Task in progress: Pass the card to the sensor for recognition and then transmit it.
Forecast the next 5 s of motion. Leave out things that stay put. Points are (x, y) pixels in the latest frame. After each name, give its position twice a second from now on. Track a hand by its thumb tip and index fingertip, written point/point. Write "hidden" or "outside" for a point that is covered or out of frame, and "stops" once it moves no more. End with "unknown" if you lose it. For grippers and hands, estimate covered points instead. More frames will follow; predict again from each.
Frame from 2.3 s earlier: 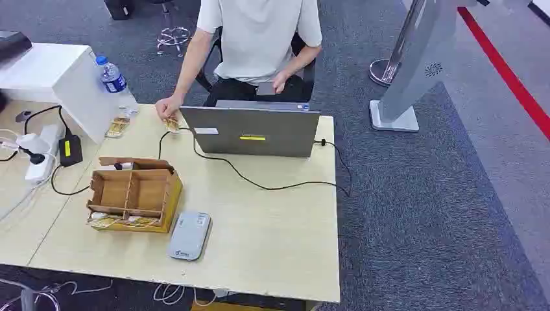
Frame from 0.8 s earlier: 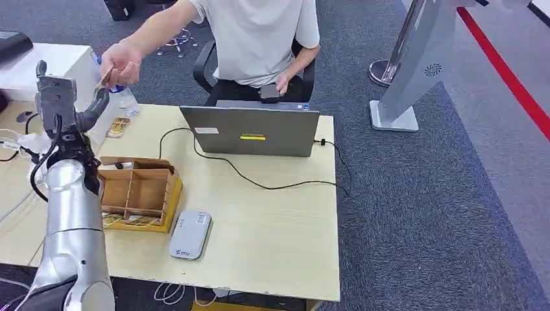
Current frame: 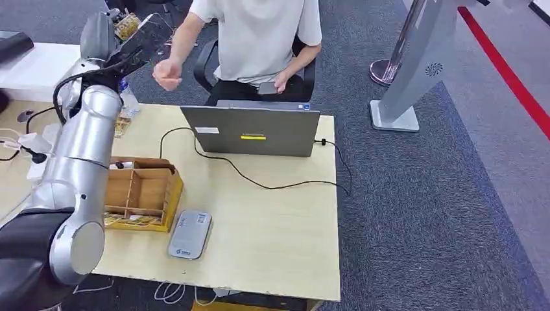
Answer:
yellow card: (127, 27) hidden (182, 58) (186, 121) hidden hidden hidden hidden hidden (182, 93) (158, 12)
robot hand: (132, 31)/(117, 14) (151, 5)/(144, 0) (177, 54)/(175, 41) (188, 125)/(187, 112) (188, 185)/(191, 173) (187, 201)/(191, 190) (186, 207)/(190, 197) (188, 210)/(192, 200) (191, 211)/(197, 202) (184, 97)/(186, 84) (158, 19)/(156, 3)
human hand on the left: (160, 76)/(157, 81) (183, 121)/(179, 124) (183, 123)/(178, 125) (182, 123)/(177, 125) (183, 123)/(178, 125) (183, 123)/(179, 125) (183, 123)/(179, 125) (183, 123)/(179, 125) (183, 123)/(179, 125) (185, 98)/(180, 101) (160, 21)/(156, 27)

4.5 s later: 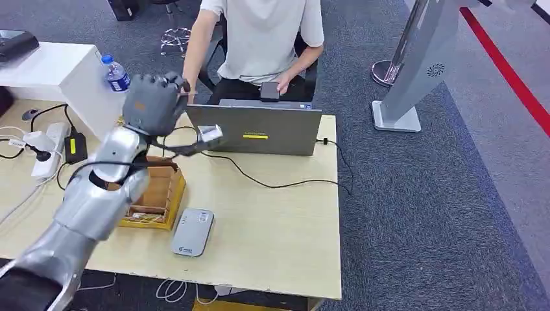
yellow card: (182, 93) (158, 12) (174, 111) hidden (175, 127) (178, 125) (180, 129) (180, 124) stops
robot hand: (184, 97)/(186, 84) (158, 19)/(156, 3) (165, 22)/(158, 0) (200, 117)/(206, 61) (175, 230)/(198, 194) (177, 257)/(191, 211) (168, 245)/(170, 198) (153, 237)/(148, 188) (148, 234)/(141, 186) (143, 228)/(140, 199) (138, 222)/(138, 212)
human hand on the left: (185, 98)/(180, 101) (160, 21)/(156, 27) (179, 107)/(171, 105) (178, 116)/(171, 117) (173, 115)/(167, 117) stops

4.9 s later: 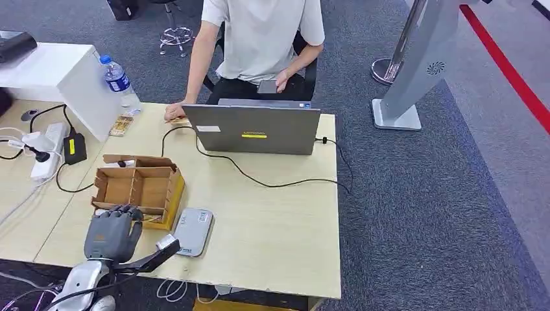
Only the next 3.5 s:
yellow card: (179, 121) (180, 124) (180, 127) (181, 135) stops
yellow card: (143, 221) (142, 213) (142, 204) (149, 90) (161, 80) (165, 116) (168, 121) (170, 120)
robot hand: (139, 223)/(139, 212) (134, 219)/(134, 209) (128, 216)/(130, 206) (143, 97)/(141, 85) (160, 65)/(152, 24) (97, 119)/(64, 55) outside outside
human hand on the left: (174, 116)/(166, 119) (174, 116)/(167, 119) (174, 116)/(168, 119) (157, 59)/(153, 67) (163, 76)/(156, 81) (164, 110)/(157, 113) (164, 115)/(158, 118) (166, 114)/(160, 118)

